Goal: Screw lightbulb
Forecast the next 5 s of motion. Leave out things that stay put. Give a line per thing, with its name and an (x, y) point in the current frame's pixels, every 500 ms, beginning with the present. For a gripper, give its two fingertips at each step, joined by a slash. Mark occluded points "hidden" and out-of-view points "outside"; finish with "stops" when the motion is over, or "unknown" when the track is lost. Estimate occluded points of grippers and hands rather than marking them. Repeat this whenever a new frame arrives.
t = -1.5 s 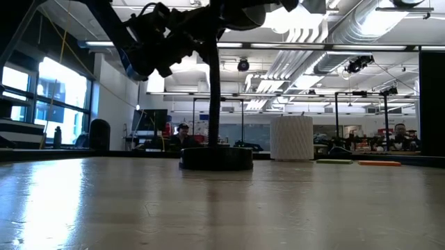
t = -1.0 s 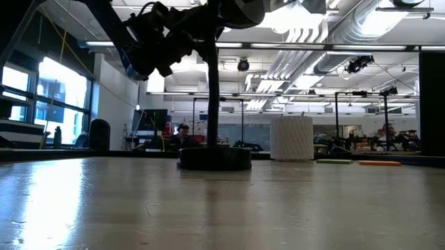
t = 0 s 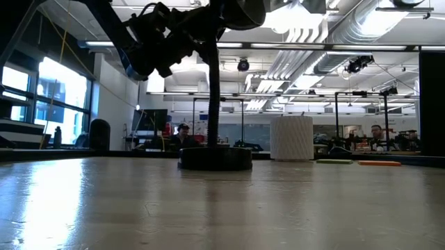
robot's right gripper: (222, 1)/outside outside (236, 6)/outside (241, 6)/outside (242, 5)/outside outside outside/(245, 12) (235, 8)/(239, 2) outside outside outside

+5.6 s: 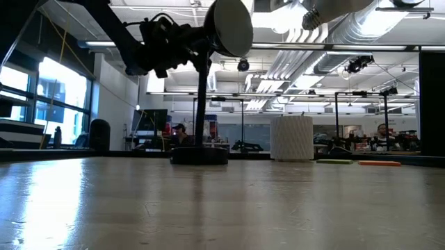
white light bulb: (337, 5) (366, 22) (366, 93) (356, 126) (348, 143) (344, 146) (343, 151) stops
robot's left gripper: (217, 46)/(202, 30) (209, 58)/(196, 42) (189, 89)/(181, 73) (191, 73)/(184, 57) (188, 78)/(181, 60) (188, 77)/(181, 60) (188, 78)/(181, 59) (188, 77)/(181, 59) (187, 77)/(180, 58) (176, 65)/(164, 43) (146, 57)/(140, 39)
robot's right gripper: outside (374, 9)/(362, 17) (382, 74)/(367, 91) (366, 124)/(357, 136) (356, 140)/(351, 148) (354, 143)/(346, 151) (353, 148)/(347, 157) (351, 152)/(345, 161) (345, 149)/(339, 155) (343, 90)/(334, 93) (364, 20)/(352, 42)

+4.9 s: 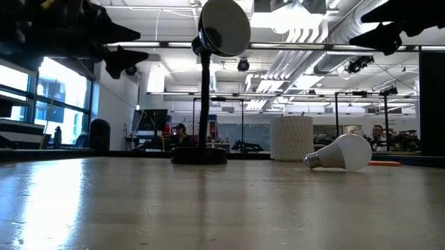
robot's left gripper: (150, 56)/(143, 38) (139, 54)/(134, 37) (139, 52)/(132, 35) (125, 65)/(122, 49) (123, 67)/(121, 53) (122, 78)/(119, 67) (122, 79)/(119, 69) (122, 79)/(119, 70) (121, 69)/(114, 57) (121, 70)/(114, 58) (119, 70)/(107, 56)
robot's right gripper: (358, 26)/(348, 45) (374, 18)/(353, 44) (363, 27)/(354, 36) (356, 50)/(352, 53) (358, 43)/(354, 47) (351, 59)/(348, 62) (346, 70)/(344, 73) (347, 75)/(344, 79) (366, 41)/(362, 45) (370, 48)/(365, 52) (369, 49)/(364, 53)

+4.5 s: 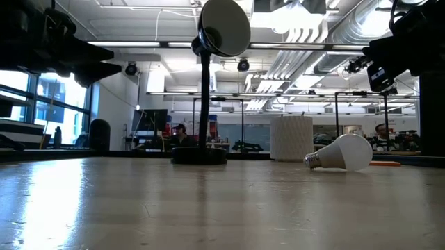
robot's left gripper: (121, 70)/(114, 58) (119, 70)/(107, 56) (115, 64)/(97, 49) (119, 69)/(107, 59) stops
robot's right gripper: (370, 48)/(365, 52) (369, 49)/(364, 53) (369, 49)/(364, 53) (362, 55)/(358, 59) stops

